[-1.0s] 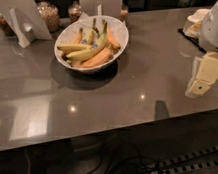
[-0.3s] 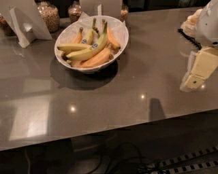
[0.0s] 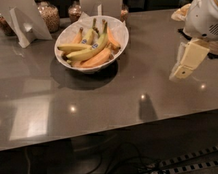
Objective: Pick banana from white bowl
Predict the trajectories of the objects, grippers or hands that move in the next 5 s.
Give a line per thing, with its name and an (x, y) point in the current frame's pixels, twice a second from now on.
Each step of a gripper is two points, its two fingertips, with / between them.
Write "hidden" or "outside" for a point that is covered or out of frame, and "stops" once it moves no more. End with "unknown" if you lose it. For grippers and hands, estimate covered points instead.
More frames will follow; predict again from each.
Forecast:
robot gripper: (173, 80)/(172, 17) (157, 67)/(156, 5) (140, 59)/(136, 1) (126, 56)/(117, 1) (118, 58)/(104, 5) (110, 59)/(94, 9) (103, 57)/(89, 16) (95, 55)/(85, 27) (92, 56)/(83, 33) (89, 58)/(82, 37) (88, 59)/(82, 41)

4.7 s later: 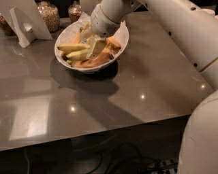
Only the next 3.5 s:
robot gripper: (89, 58)/(82, 38) (87, 59)/(81, 42) (87, 60)/(81, 46) (86, 61)/(82, 48) (85, 61)/(82, 50) (84, 60)/(81, 49) (84, 57)/(79, 46) (83, 54)/(78, 43)

